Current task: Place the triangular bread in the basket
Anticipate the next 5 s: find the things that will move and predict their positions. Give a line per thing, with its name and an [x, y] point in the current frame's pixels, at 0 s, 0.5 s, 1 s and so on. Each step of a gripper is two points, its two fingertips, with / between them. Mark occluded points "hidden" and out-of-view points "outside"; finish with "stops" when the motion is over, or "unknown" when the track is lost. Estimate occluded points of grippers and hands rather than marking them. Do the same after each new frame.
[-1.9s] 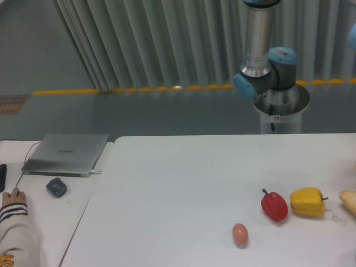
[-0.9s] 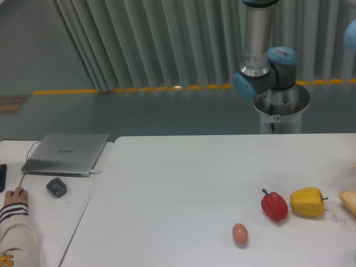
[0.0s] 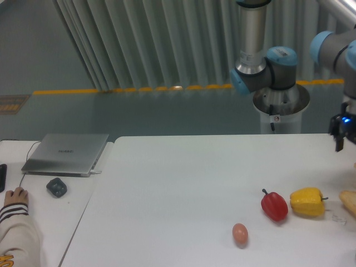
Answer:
gripper: outside/[337, 148] outside/[335, 162] outside/[343, 173] outside/[341, 178] outside/[342, 182] outside/[345, 184] outside/[353, 192] outside outside/[355, 188] outside/[350, 188] outside

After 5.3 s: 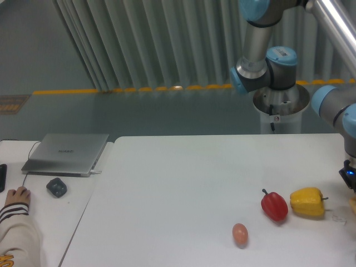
gripper: outside outside outside/[352, 189] outside outside outside outside outside outside outside outside

